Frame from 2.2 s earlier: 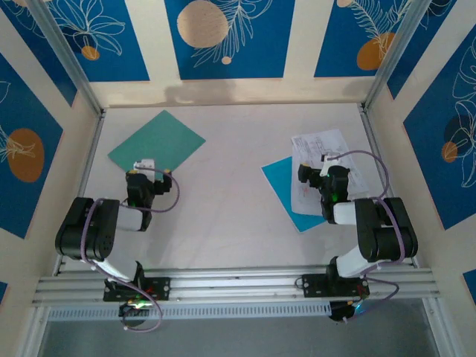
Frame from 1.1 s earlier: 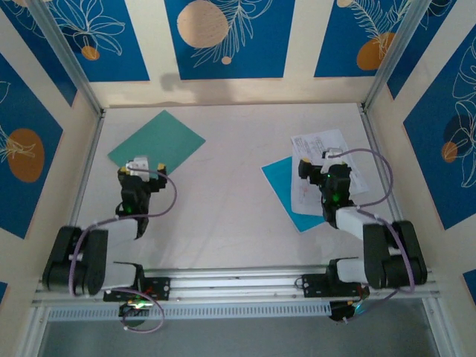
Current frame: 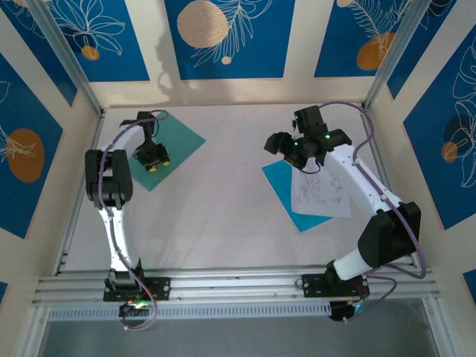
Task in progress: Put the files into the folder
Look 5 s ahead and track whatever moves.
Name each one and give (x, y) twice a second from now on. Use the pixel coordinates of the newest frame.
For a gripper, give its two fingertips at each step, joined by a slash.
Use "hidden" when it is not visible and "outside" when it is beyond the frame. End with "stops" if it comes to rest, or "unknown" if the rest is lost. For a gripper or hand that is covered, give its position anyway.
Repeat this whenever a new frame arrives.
green folder: (157, 150) (177, 162) (197, 174) (212, 175) (216, 174) (216, 174) (216, 174) (216, 174) (216, 174) (218, 172) (219, 170)
robot's left gripper: (156, 168)/(165, 164) (175, 182)/(180, 178) (209, 195)/(214, 189) (232, 193)/(236, 185) (229, 192)/(235, 181) (205, 209)/(214, 199) (201, 212)/(210, 202) (201, 213)/(211, 203) (202, 214)/(209, 203) (206, 206)/(209, 199) (211, 200)/(212, 196)
robot's right gripper: (269, 149)/(285, 158) (263, 159)/(279, 169) (253, 170)/(269, 179) (245, 180)/(260, 188) (240, 176)/(255, 183) (231, 177)/(246, 181) stops

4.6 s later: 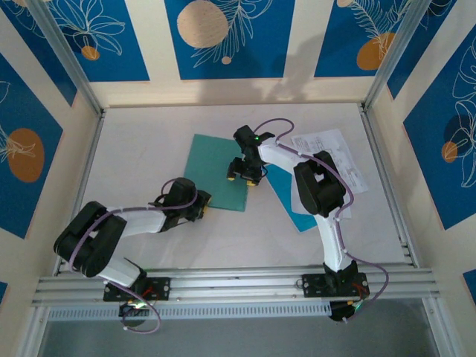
green folder: (218, 172) (219, 170) (217, 170) (215, 170) (218, 167) (222, 164) (224, 165) (226, 165) (216, 169) (206, 172) (196, 176)
robot's left gripper: (207, 205)/(209, 198) (212, 199)/(213, 195) (212, 195)/(212, 195) (212, 196)/(212, 196) (213, 178)/(222, 171) (230, 176)/(243, 182) (231, 176)/(231, 176) (219, 172)/(219, 172) (197, 169)/(198, 169) (117, 182)/(131, 174) (185, 167)/(189, 165)
robot's right gripper: (232, 179)/(247, 183) (232, 178)/(246, 183) (233, 177)/(245, 182) (241, 171)/(241, 171) (241, 165)/(242, 166) (240, 158)/(240, 158) (236, 153)/(245, 160) (253, 160)/(262, 168) (243, 188)/(246, 191) (244, 191)/(246, 193) (244, 183)/(253, 189)

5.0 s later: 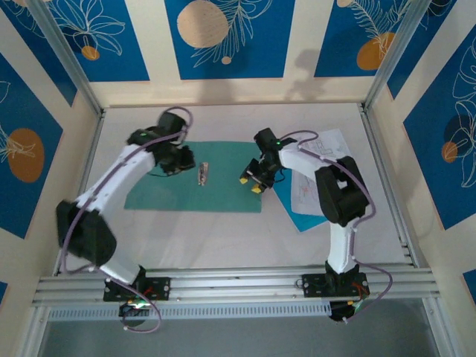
green folder: (196, 176) (196, 176) (198, 177) (210, 184) (216, 187) (223, 189) (233, 193) stops
white printed sheet: (329, 164) (329, 164) (329, 164) (328, 165) (328, 165) (327, 168) (325, 172) (320, 175) (319, 176) stops
white printed sheet: (319, 179) (319, 179) (319, 179) (318, 179) (318, 179) (314, 181) (309, 183) (301, 187) stops
blue sheet: (306, 189) (306, 189) (305, 189) (302, 188) (300, 187) (297, 188) (293, 189) stops
robot's left gripper: (186, 167)/(190, 166) (229, 175)/(231, 175) (242, 200)/(242, 200) (258, 211)/(258, 211) (262, 206)/(267, 206) (224, 202)/(229, 201) (245, 209)/(249, 207) (249, 203)/(253, 201) (279, 184)/(286, 182) (286, 194)/(293, 192) (286, 198)/(293, 196)
robot's right gripper: (244, 182)/(253, 188) (289, 195)/(297, 203) (299, 213)/(307, 221) (291, 212)/(299, 219) (307, 184)/(315, 192) (315, 189)/(322, 197) (303, 193)/(311, 200) (294, 195)/(302, 202) (315, 177)/(322, 185) (329, 184)/(336, 192) (326, 188)/(333, 195)

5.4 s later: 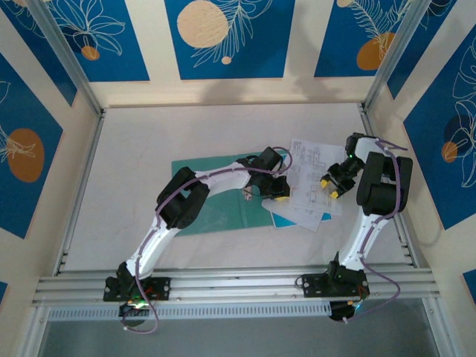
white printed sheet: (314, 177) (295, 175) (276, 174) (257, 175) (237, 181) (228, 187) (227, 189) stops
robot's left gripper: (287, 198)/(289, 198) (289, 193)/(289, 193) (269, 185)/(269, 185) (235, 194)/(235, 194) (213, 202)/(213, 202) (204, 208)/(204, 208) (202, 211)/(202, 211) stops
robot's right gripper: (324, 188)/(331, 195) (323, 173)/(335, 185) (314, 156)/(327, 169) (294, 160)/(307, 171) (269, 169)/(281, 178) (251, 168)/(263, 176) (243, 175)/(256, 181) (240, 177)/(253, 183) (236, 174)/(247, 180) (234, 177)/(243, 184) (233, 191)/(240, 194)

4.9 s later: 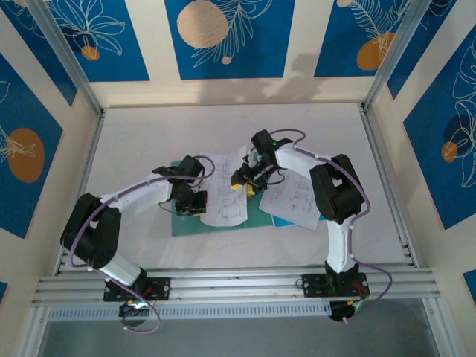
white printed sheet: (223, 188) (226, 184) (242, 163) (232, 161) (219, 165) (220, 169) (228, 181) (229, 184) (226, 185) (220, 189) (215, 189)
robot's left gripper: (202, 212)/(202, 212) (202, 212)/(203, 212) (177, 218)/(181, 216) (171, 229)/(171, 229) (170, 232)/(170, 232) stops
robot's right gripper: (232, 189)/(241, 193) (243, 191)/(244, 192) (256, 173)/(256, 173) (245, 174)/(245, 174) (235, 179)/(235, 178) (232, 183)/(233, 183) (241, 194)/(241, 193) (240, 197)/(240, 197) (242, 191)/(242, 191) (235, 196)/(235, 196) (231, 196)/(232, 196)

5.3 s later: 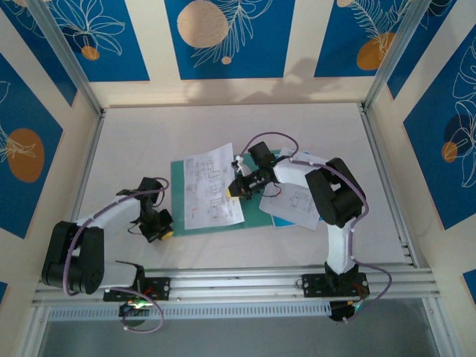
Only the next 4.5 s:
white printed sheet: (211, 189) (204, 190) (201, 189) (204, 190) (201, 195) (202, 194) (203, 196) (205, 197) (208, 198) (210, 199)
robot's left gripper: (169, 235)/(169, 235) (169, 235)/(169, 235) (169, 235)/(169, 235) (169, 235)/(169, 235) (169, 235)/(169, 235) (169, 235)/(169, 235) (183, 210)/(183, 210) (213, 222)/(213, 222) (226, 222)/(226, 222) (226, 222)/(226, 222)
robot's right gripper: (228, 195)/(228, 195) (221, 198)/(221, 198) (218, 198)/(218, 198) (223, 197)/(224, 197) (219, 202)/(219, 202) (219, 202)/(221, 203) (240, 177)/(246, 179) (258, 194)/(259, 195) (250, 194)/(251, 194) (251, 194)/(252, 195)

